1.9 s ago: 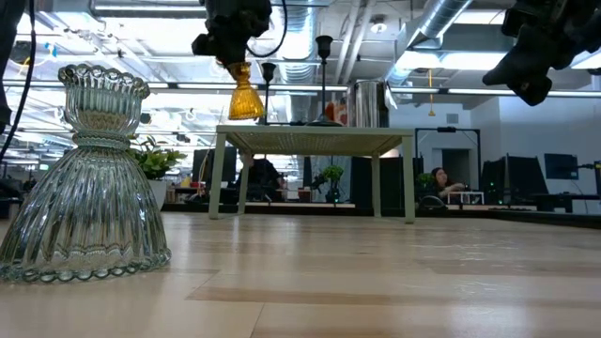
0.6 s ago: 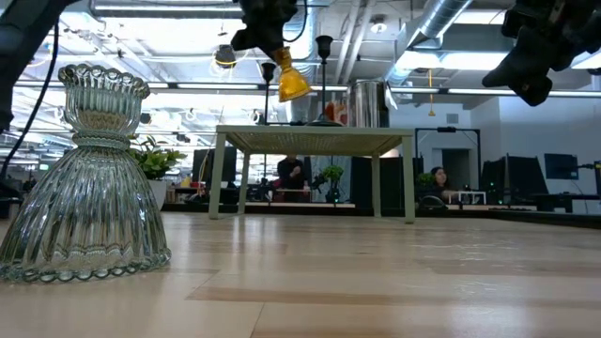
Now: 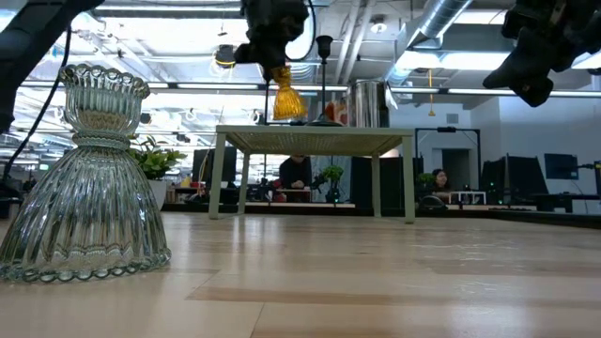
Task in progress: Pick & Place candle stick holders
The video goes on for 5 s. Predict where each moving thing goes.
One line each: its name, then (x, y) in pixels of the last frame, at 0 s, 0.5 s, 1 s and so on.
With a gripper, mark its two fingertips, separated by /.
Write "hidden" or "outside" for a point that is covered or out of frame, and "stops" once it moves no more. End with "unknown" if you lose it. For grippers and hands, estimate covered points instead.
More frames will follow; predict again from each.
robot's left gripper: (280, 79)/(282, 78) (281, 86)/(283, 85) (282, 93)/(284, 92) (283, 93)/(286, 90) (283, 94)/(288, 91) (285, 85)/(290, 81) (277, 30)/(282, 24) outside outside outside (175, 8)/outside

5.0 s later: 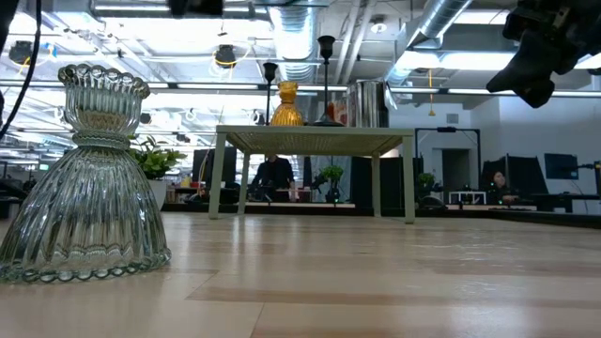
robot's left gripper: (175, 8)/outside (127, 43)/(127, 41) (148, 62)/(147, 60) (114, 101)/(112, 88) (148, 74)/(146, 52) (104, 27)/(100, 14) (143, 66)/(143, 65) (110, 85)/(110, 84) (114, 80)/(114, 79) (135, 96)/(133, 81) (95, 91)/(83, 45)

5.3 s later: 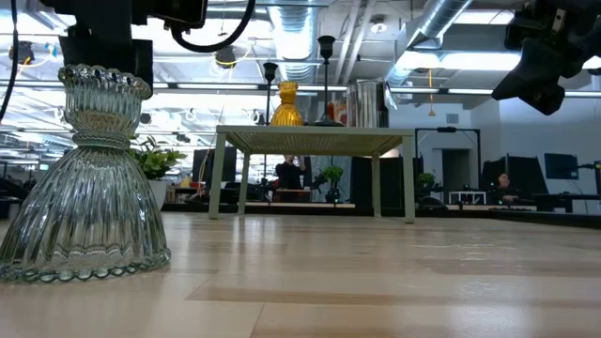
clear glass candlestick holder: (91, 180) (85, 180) (101, 170) (149, 115) (199, 58) (230, 53) (250, 76) (252, 87) (246, 91) (244, 98) (247, 101)
robot's left gripper: (112, 87)/(100, 35) (88, 152)/(73, 108) (103, 123)/(100, 111) (131, 111)/(131, 103) (199, 18)/(201, 13) (235, 12)/(236, 8) (251, 79)/(254, 77) (248, 69)/(250, 67) (240, 77)/(242, 76) (242, 84)/(245, 82) (244, 89)/(247, 88)

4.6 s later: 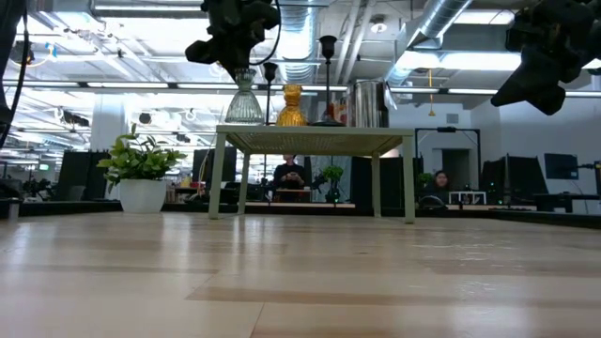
robot's left gripper: (242, 84)/(245, 83) (245, 90)/(248, 89) (242, 93)/(250, 89) (243, 84)/(251, 80) (239, 60)/(245, 55) (244, 1)/(244, 1) (238, 51)/(238, 51) (231, 83)/(231, 83) (238, 97)/(238, 97) (242, 101)/(242, 101) (242, 105)/(242, 105)

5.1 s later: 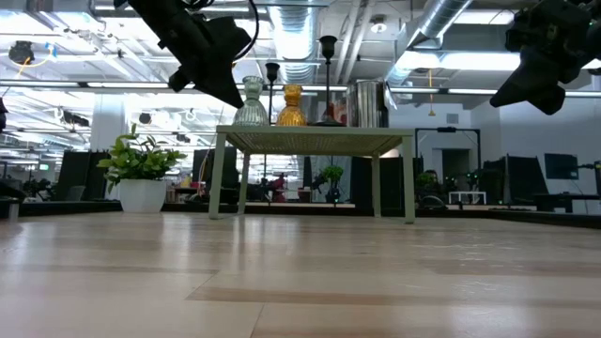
robot's left gripper: (242, 106)/(242, 106) (244, 107)/(244, 107) (253, 81)/(253, 81) (242, 15)/(242, 15) outside outside outside outside outside (151, 47)/(151, 47) (152, 74)/(152, 74)
robot's right gripper: (490, 105)/(490, 105) (490, 105)/(490, 105) (490, 105)/(490, 105) (474, 58)/(474, 58) outside outside outside outside outside (494, 25)/(494, 25) (470, 81)/(470, 81)

